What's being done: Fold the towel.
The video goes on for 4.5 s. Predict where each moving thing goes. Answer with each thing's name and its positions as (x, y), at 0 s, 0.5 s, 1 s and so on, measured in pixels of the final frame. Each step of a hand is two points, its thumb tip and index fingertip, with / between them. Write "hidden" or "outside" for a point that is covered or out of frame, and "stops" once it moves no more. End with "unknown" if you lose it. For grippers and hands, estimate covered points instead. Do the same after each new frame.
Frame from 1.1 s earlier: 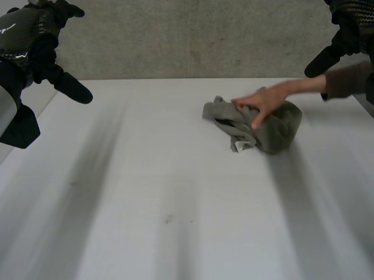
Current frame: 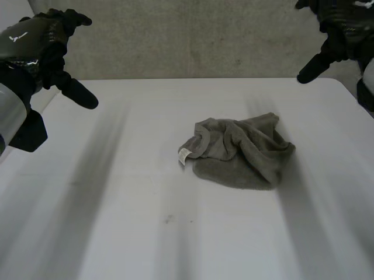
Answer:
gray towel: (240, 152) (240, 152) (205, 173) (198, 180) (192, 186) (189, 127) (189, 39) (192, 109) (192, 136) (194, 139)
left robot hand: (94, 105)/(90, 22) (118, 134)/(119, 72) (120, 135)/(120, 75) (122, 174)/(126, 122) (124, 214)/(132, 170) outside outside (113, 132)/(119, 113) (108, 175)/(114, 156) (98, 175)/(104, 150)
right robot hand: (300, 80)/(297, 7) (255, 155)/(248, 121) (175, 220)/(158, 201) (216, 206)/(199, 182) (256, 191)/(240, 162) outside outside (283, 136)/(272, 118) (283, 178)/(271, 162) (298, 177)/(284, 154)

